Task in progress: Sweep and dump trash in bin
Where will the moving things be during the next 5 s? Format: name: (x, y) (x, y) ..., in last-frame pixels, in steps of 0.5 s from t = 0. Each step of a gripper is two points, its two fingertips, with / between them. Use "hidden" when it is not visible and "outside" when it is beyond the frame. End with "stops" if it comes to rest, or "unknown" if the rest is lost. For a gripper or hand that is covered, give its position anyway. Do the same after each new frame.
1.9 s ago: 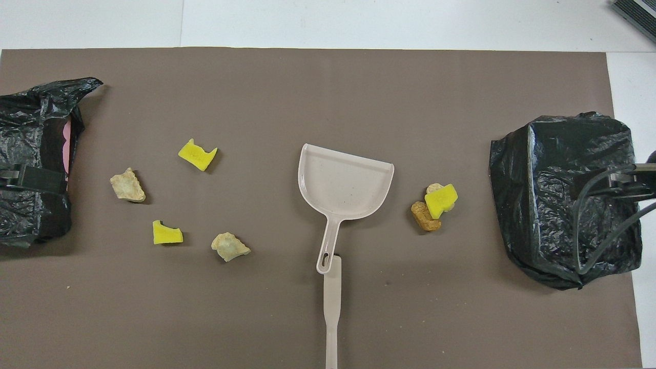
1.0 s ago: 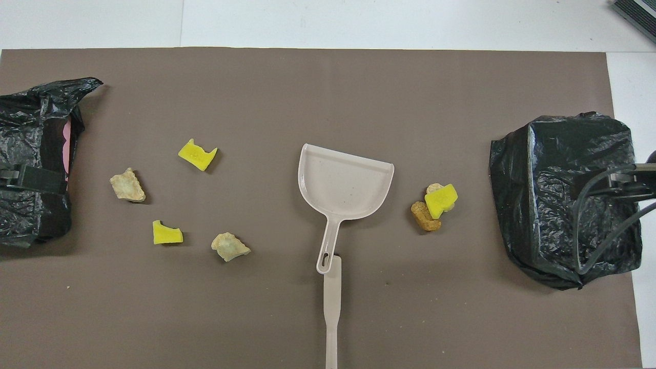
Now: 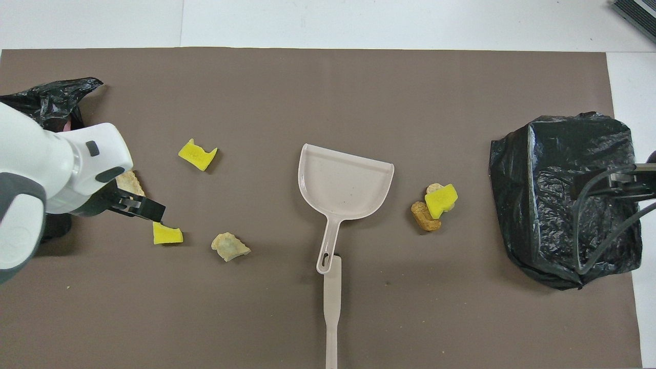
robot's left gripper: (158, 214)/(112, 202) (221, 238)/(181, 221) (278, 268)/(238, 253) (327, 314)/(287, 301) (343, 338)/(304, 323) (343, 342)/(306, 326) (347, 350)/(310, 333) (346, 352)/(309, 334) (342, 350)/(316, 338) (339, 352)/(322, 343) (328, 350)/(317, 345)
robot's right gripper: (631, 194)/(574, 192) (631, 194)/(574, 192) (632, 194)/(574, 192) (632, 194)/(574, 192) (632, 199)/(574, 197) (631, 201)/(574, 199) (629, 203)/(572, 201) (629, 204)/(572, 202) (626, 204)/(569, 203) (625, 204)/(568, 203) (620, 201)/(562, 200)

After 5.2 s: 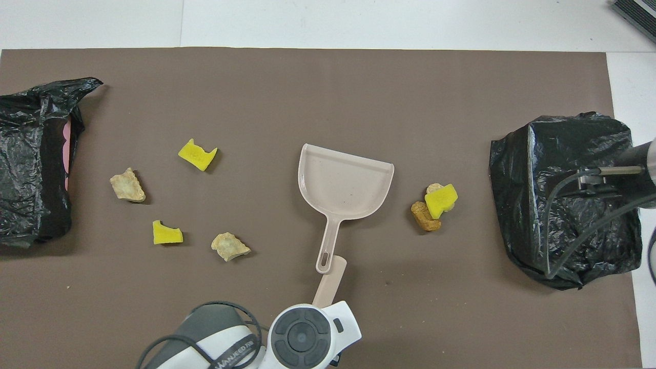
beige dustpan: (342, 193) (332, 191) (327, 192) (329, 192) (330, 192) (330, 192) (330, 192) (330, 192) (330, 192) (323, 187) (316, 187)
beige hand brush: (314, 322) (258, 297) (207, 260) (243, 277) (258, 287) (203, 254) (165, 230) (148, 220) (131, 212) (149, 220) (170, 225)
small yellow sponge piece: (166, 234) (166, 234) (166, 234) (166, 234) hidden hidden (166, 234) (166, 234) (166, 234) (175, 245) (187, 257)
tan foam chunk: (127, 186) (127, 186) (127, 186) (127, 186) (127, 186) (127, 186) (127, 186) (134, 190) (146, 196) (176, 208) (201, 219)
robot's left gripper: (313, 350)/(301, 345) (252, 331)/(239, 329) (206, 291)/(192, 290) (234, 301)/(223, 297) (261, 319)/(249, 317) (197, 276)/(184, 276) (125, 240)/(113, 239) (85, 228)/(74, 227) (127, 237)/(116, 236) (175, 258)/(164, 255) (151, 242)/(139, 240)
robot's right gripper: (605, 193)/(548, 193) (530, 199)/(478, 191) (464, 194)/(417, 176) (382, 203)/(345, 174) (380, 204)/(344, 174) (364, 223)/(327, 195) (320, 249)/(286, 228) (316, 256)/(283, 235) (305, 252)/(290, 243) (304, 247)/(291, 243) (352, 258)/(338, 262)

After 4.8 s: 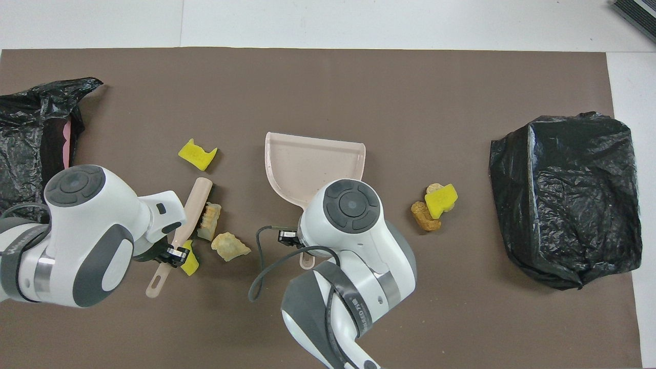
beige dustpan: (314, 181) (320, 195) (309, 225) (305, 253) (297, 259) stops
beige hand brush: (180, 234) (157, 213) (145, 193) (158, 161) (165, 200) (156, 218) (143, 240) (176, 248) (241, 280) (246, 284) (195, 283)
larger notched yellow sponge piece: (198, 155) (198, 155) (198, 155) (198, 155) (222, 191) (225, 200) (220, 198) (222, 199) (260, 222) (269, 228) (268, 220)
small yellow sponge piece: (187, 258) (189, 255) (189, 255) (189, 255) (188, 256) (187, 257) (187, 257) (188, 258) hidden (208, 269) (207, 269)
tan foam chunk: (209, 220) (190, 216) (196, 218) (199, 218) (197, 220) (202, 224) (203, 225) (209, 227) (277, 259) (303, 262) (301, 260)
rounded tan foam chunk: (230, 246) (230, 246) (230, 246) (230, 246) (230, 246) (230, 246) (230, 246) (231, 247) (274, 277) (289, 288) (287, 287)
robot's left gripper: (169, 257)/(158, 254) (137, 227)/(125, 224) (139, 187)/(128, 183) (150, 201)/(143, 193) (139, 232)/(135, 223) (122, 238)/(114, 232) (137, 269)/(127, 266) (201, 283)/(191, 279) (258, 318)/(248, 312) (225, 310)/(216, 305) (185, 308)/(173, 307)
robot's right gripper: (328, 247)/(313, 247) (366, 266)/(355, 276) (373, 275)/(366, 288) (367, 283)/(361, 296) (362, 286)/(356, 299) (365, 281)/(360, 294) stops

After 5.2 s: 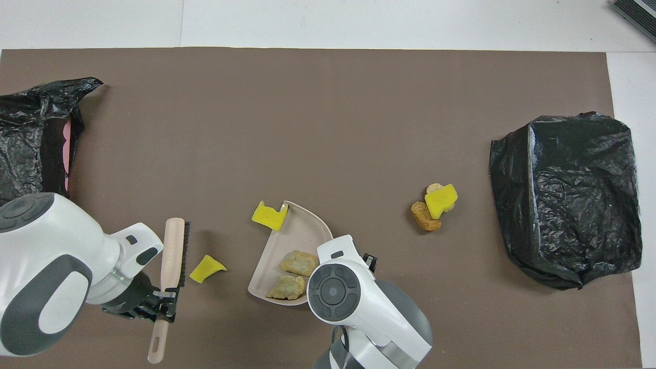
beige dustpan: (299, 257) (299, 257) (299, 256) (299, 256) (299, 256) (299, 256) (299, 256) (299, 256) (299, 256) (312, 242) (345, 209)
beige hand brush: (168, 287) (177, 306) (198, 306) (233, 292) (240, 291) (223, 264) (218, 215) (232, 241) (237, 256) (221, 245) (207, 230)
larger notched yellow sponge piece: (270, 215) (270, 215) (270, 215) (270, 215) (270, 215) (270, 215) (270, 216) (275, 224) (279, 235) (289, 219) (318, 181)
small yellow sponge piece: (207, 269) (207, 269) (231, 262) (279, 252) (285, 253) (282, 249) (282, 249) (283, 253) (284, 258) (294, 242) (322, 207)
tan foam chunk: (299, 263) (299, 261) (299, 260) (301, 261) (304, 262) (303, 262) (303, 262) (304, 262) (304, 263) (315, 250) (345, 219)
rounded tan foam chunk: (286, 287) (286, 286) (286, 286) (286, 286) (286, 286) (286, 286) (286, 286) (286, 286) (286, 286) (295, 271) (321, 238)
robot's left gripper: (172, 316)/(159, 317) (184, 332)/(172, 338) (220, 327)/(208, 330) (233, 322)/(223, 318) (225, 317)/(214, 311) (203, 272)/(192, 267) (204, 237)/(195, 231) (224, 285)/(217, 278) (220, 282)/(212, 277) (198, 259)/(189, 255) (216, 262)/(205, 260)
robot's right gripper: (365, 280)/(360, 293) (365, 279)/(360, 292) (365, 279)/(360, 292) (365, 279)/(360, 292) (365, 279)/(360, 292) (365, 279)/(360, 292) (365, 279)/(360, 292) (365, 279)/(360, 292) (365, 278)/(360, 291) (385, 261)/(378, 273) (454, 221)/(445, 234)

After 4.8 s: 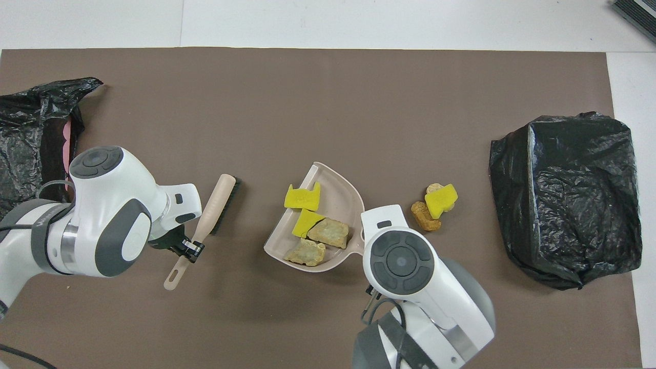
beige dustpan: (328, 223) (377, 189) (469, 168) (611, 182) (634, 197) (629, 205) (632, 204) (649, 194) (616, 185) (486, 157) (392, 130)
beige hand brush: (203, 229) (215, 234) (245, 250) (292, 285) (301, 291) stops
larger notched yellow sponge piece: (302, 197) (348, 159) (435, 136) (573, 160) (575, 180) (567, 185) (571, 185) (582, 184) hidden hidden hidden
small yellow sponge piece: (306, 222) (351, 186) (438, 165) (584, 187) (578, 207) (563, 212) (562, 212) (555, 206) (555, 205) hidden hidden
tan foam chunk: (329, 233) (375, 200) (466, 178) (612, 190) (613, 207) (593, 215) (590, 214) (586, 212) hidden hidden hidden
rounded tan foam chunk: (305, 252) (349, 219) (438, 198) (592, 218) (604, 237) (580, 242) (576, 242) stops
robot's left gripper: (197, 257)/(187, 254) (247, 274)/(235, 274) (306, 306)/(294, 307) (308, 318)/(297, 319) (312, 301)/(276, 305) (270, 248)/(231, 253) (204, 211)/(165, 212) (139, 176)/(98, 175) (87, 170)/(35, 166) (66, 178)/(10, 173) (58, 178)/(1, 174)
robot's right gripper: (406, 249)/(398, 261) (539, 198)/(530, 212) outside outside outside outside outside outside outside (539, 205)/(525, 219) (405, 189)/(389, 194)

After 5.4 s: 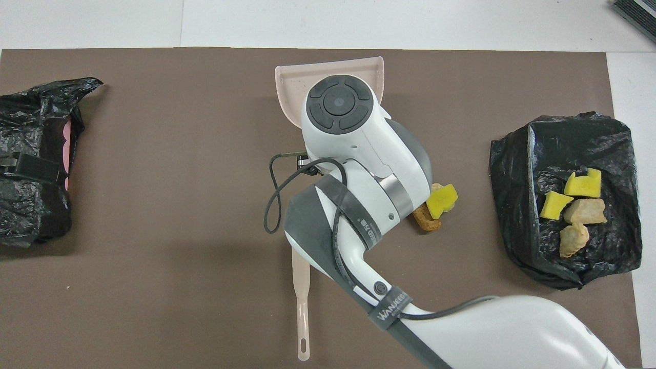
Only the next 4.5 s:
beige dustpan: (329, 111) (308, 121) (305, 122) (299, 126) stops
beige hand brush: (301, 291) (301, 291) (301, 291) (301, 291) (301, 291) (301, 291) (301, 291) (301, 291) (313, 286) (329, 280)
robot's left gripper: (58, 178)/(2, 174) (58, 178)/(1, 174) (58, 178)/(2, 174) (58, 178)/(2, 174) (58, 178)/(2, 174) (58, 178)/(2, 174) (58, 178)/(2, 174) (58, 178)/(2, 174) (63, 173)/(7, 168) (124, 161)/(72, 150)
robot's right gripper: (341, 172)/(326, 173) (311, 174)/(297, 173) (304, 182)/(291, 182) (312, 185)/(281, 185) (312, 218)/(270, 221) (315, 303)/(272, 310) (326, 333)/(287, 339) (322, 335)/(290, 339) (310, 335)/(299, 336) (355, 327)/(342, 327)

